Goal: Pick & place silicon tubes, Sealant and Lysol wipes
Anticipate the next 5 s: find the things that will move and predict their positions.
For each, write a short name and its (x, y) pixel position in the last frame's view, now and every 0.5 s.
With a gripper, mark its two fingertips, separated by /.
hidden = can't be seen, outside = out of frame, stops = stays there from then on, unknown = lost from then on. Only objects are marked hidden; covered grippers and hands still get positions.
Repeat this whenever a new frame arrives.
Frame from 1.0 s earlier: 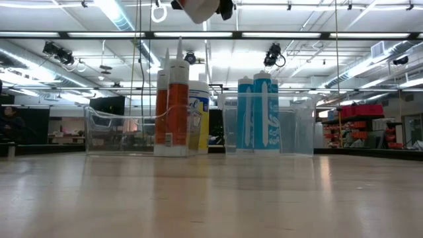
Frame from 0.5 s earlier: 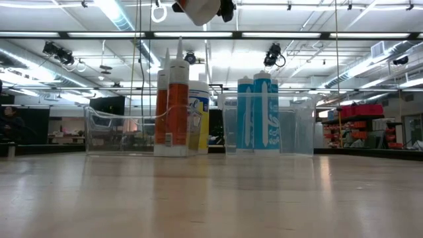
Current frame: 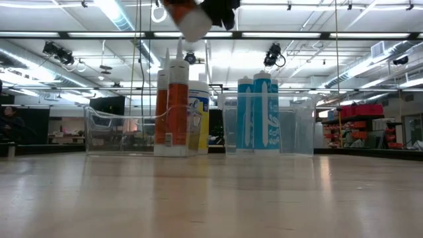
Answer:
orange sealant tube with white nozzle: (183, 11) (146, 28) (143, 41) (149, 56) (156, 81) (151, 94) (148, 102) (148, 104) (144, 103) (141, 103) (140, 103)
robot's left gripper: outside outside outside (158, 4)/(159, 2) (170, 32)/(171, 30) (168, 45)/(170, 44) (165, 55)/(166, 54) (163, 57)/(165, 56) (160, 61)/(165, 57) (149, 14)/(154, 2) outside
robot's right gripper: outside/(178, 19) (173, 15)/(183, 32) (183, 28)/(191, 41) (193, 8)/(198, 22) (199, 4)/(203, 19) (200, 6)/(204, 20) (200, 7)/(204, 21) (200, 7)/(204, 21) (200, 8)/(205, 22) (201, 9)/(206, 22) (206, 8)/(206, 8)

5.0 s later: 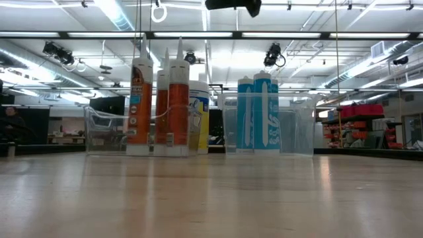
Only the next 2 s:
robot's left gripper: outside outside (112, 12)/(112, 12) (97, 20)/(97, 20) (96, 28)/(96, 28)
robot's right gripper: (206, 6)/(206, 6) outside (315, 20)/(315, 20) (328, 43)/(328, 43) (350, 31)/(350, 31)

